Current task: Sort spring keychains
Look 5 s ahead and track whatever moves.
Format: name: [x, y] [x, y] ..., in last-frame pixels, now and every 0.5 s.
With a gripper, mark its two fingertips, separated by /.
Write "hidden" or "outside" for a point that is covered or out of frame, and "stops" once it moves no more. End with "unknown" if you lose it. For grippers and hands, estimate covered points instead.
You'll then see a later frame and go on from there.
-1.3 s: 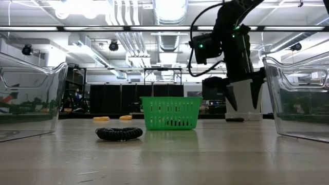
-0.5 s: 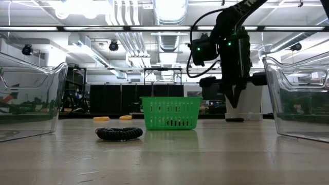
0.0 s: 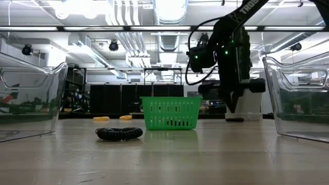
black spring keychain: [234, 120] [233, 120] [231, 120] [230, 121] [227, 122] [227, 122] [227, 122] [227, 122] [227, 122] [204, 104] [182, 86]
robot's right gripper: [233, 113]/[233, 113] [235, 117]/[235, 117] [234, 123]/[234, 123] [227, 124]/[227, 124] [224, 121]/[224, 121] [219, 108]/[220, 108] [217, 110]/[225, 111] [215, 118]/[223, 118] [222, 127]/[226, 127] [205, 107]/[205, 107] [163, 59]/[163, 59]

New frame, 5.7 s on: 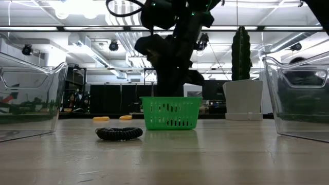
black spring keychain: [119, 134] [119, 134] [119, 134] [119, 134] [119, 134] [119, 134] [117, 122] [100, 63] [135, 54] [168, 81] [170, 110]
robot's right gripper: [158, 101]/[160, 101] [132, 69]/[144, 79] [120, 5]/[122, 24] [119, 65]/[121, 77] [112, 107]/[118, 111] [107, 127]/[112, 129] [112, 145]/[116, 145] [84, 77]/[84, 78] [148, 52]/[148, 52] [161, 76]/[161, 77] [162, 98]/[165, 98]

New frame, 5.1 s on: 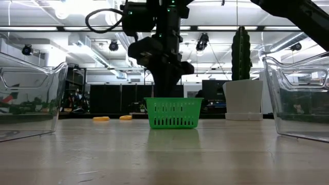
robot's left gripper: outside outside [102, 42]/[106, 38] [106, 83]/[111, 81] [99, 106]/[105, 106] [98, 113]/[104, 114] [105, 111]/[112, 111] [99, 112]/[106, 112] [98, 107]/[105, 107] [95, 110]/[103, 111] [98, 114]/[105, 115]
robot's right gripper: [161, 98]/[166, 98] [140, 39]/[151, 53] outside outside outside outside outside outside outside outside outside

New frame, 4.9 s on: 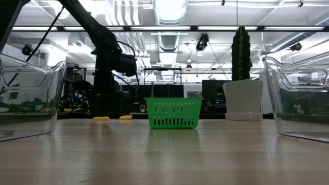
yellow spring keychain: [101, 119] [100, 119] [102, 119] [100, 97] [82, 45] hidden hidden hidden hidden hidden hidden
robot's left gripper: [95, 113]/[103, 114] [98, 117]/[104, 118] [101, 120]/[101, 120] [102, 96]/[102, 96] [89, 39]/[89, 39] outside outside outside [62, 3]/outside [100, 31]/[106, 24] [98, 24]/[105, 16]
robot's right gripper: outside outside outside outside outside outside outside outside outside outside [157, 24]/[165, 33]

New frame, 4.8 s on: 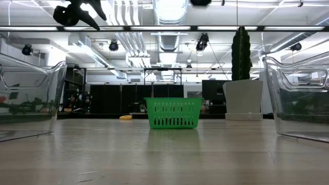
yellow spring keychain: hidden hidden hidden hidden hidden [168, 96] [165, 59] [152, 17] hidden hidden hidden
robot's left gripper: [98, 28]/[105, 20] [99, 14]/[106, 3] outside outside outside outside outside outside outside outside outside
robot's right gripper: outside [171, 55]/[177, 61] [168, 90]/[173, 93] [169, 114]/[175, 115] [173, 123]/[178, 124] [176, 120]/[176, 120] [168, 60]/[168, 60] [154, 16]/[154, 16] outside outside outside

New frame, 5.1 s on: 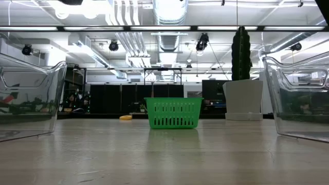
robot's left gripper: outside outside outside outside [46, 5]/outside outside outside outside [111, 31]/[116, 24] [118, 74]/[124, 71] [133, 93]/[139, 91]
robot's right gripper: outside outside outside/[150, 0] outside/[150, 1] [143, 4]/[151, 15] [139, 50]/[148, 57] [129, 79]/[137, 86] [145, 47]/[145, 47] outside outside outside

